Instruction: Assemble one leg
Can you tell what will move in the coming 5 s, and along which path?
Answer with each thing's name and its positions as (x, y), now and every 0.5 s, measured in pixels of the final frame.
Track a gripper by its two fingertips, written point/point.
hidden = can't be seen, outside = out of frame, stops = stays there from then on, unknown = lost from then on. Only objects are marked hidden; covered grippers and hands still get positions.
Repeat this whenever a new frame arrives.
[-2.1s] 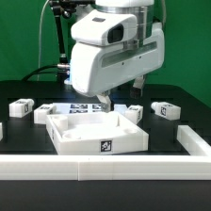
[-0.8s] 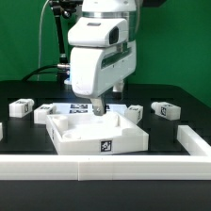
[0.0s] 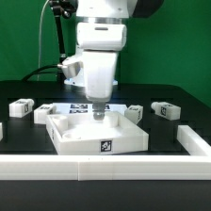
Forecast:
white square tabletop: (94, 132) (94, 132) (94, 132) (94, 132) (94, 132) (93, 131) (92, 131) (107, 135) (128, 140) (143, 144) (147, 145)
gripper: (100, 118)/(99, 108) (103, 121)/(97, 110) (90, 118)/(84, 107) (79, 123)/(74, 113) (81, 126)/(76, 116) (78, 122)/(77, 120) (78, 121)/(78, 120) (97, 124)/(96, 123) (123, 129)/(122, 128) (132, 133)/(131, 132) (132, 134)/(131, 131)

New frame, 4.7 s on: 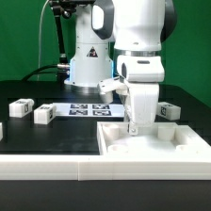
gripper: (132, 133)/(132, 132) (133, 135)/(130, 130) (134, 139)/(129, 127) (140, 117)/(135, 108) (147, 105)/(147, 98) (146, 106)/(159, 101) (160, 104)/(182, 100) (170, 104)/(192, 100) (171, 103)/(192, 100) (167, 104)/(188, 102) (163, 109)/(183, 106)

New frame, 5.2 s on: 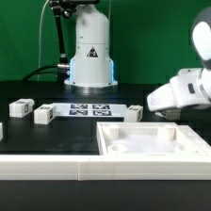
white table leg: (167, 110) (166, 110) (166, 109) (166, 104) (168, 94) (173, 83) (163, 74) (161, 75) (165, 78) (187, 91) (186, 93)
gripper: (160, 111)/(181, 108) (163, 113)/(176, 111) (165, 113)/(174, 111) (166, 96)/(175, 95) (166, 88)/(176, 87) (173, 87)/(183, 86) (157, 69)/(169, 70) (137, 65)/(150, 65) (160, 69)/(174, 68) (179, 82)/(195, 81) (178, 83)/(194, 82)

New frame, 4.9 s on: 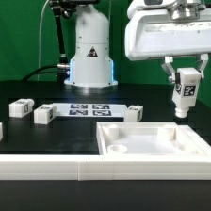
white table leg: (186, 91) (187, 101) (188, 111) (187, 115) (190, 120) (194, 121) (191, 122) (190, 125) (189, 130) stops
gripper: (179, 82)/(194, 81) (182, 93)/(198, 92) (181, 100)/(198, 99) (181, 103)/(197, 102) (181, 111)/(197, 109) (187, 111)/(203, 109) (184, 111)/(200, 110) (180, 117)/(195, 116) (182, 120)/(198, 119) (172, 121)/(207, 118) (175, 114)/(209, 112)

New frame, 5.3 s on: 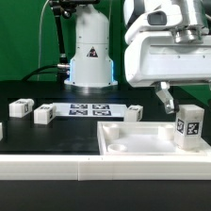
gripper: (177, 112)/outside (170, 118)/(205, 114) (170, 117)/(204, 113) (179, 117)/(195, 114) (180, 116)/(198, 116) (182, 115)/(200, 118) (177, 114)/(206, 119) (172, 114)/outside (175, 119)/outside (176, 121)/(207, 118) (184, 121)/(199, 119)

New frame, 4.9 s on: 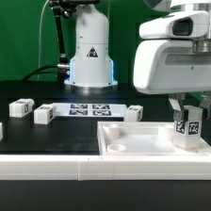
gripper: (184, 121)/(200, 119) (182, 121)/(198, 119) (180, 121)/(199, 122) (179, 121)/(195, 123) (176, 120)/(198, 124) (169, 120)/(209, 124) (172, 122)/outside (177, 122)/outside (185, 122)/(201, 121) (183, 122)/(201, 122) (180, 122)/(198, 124)

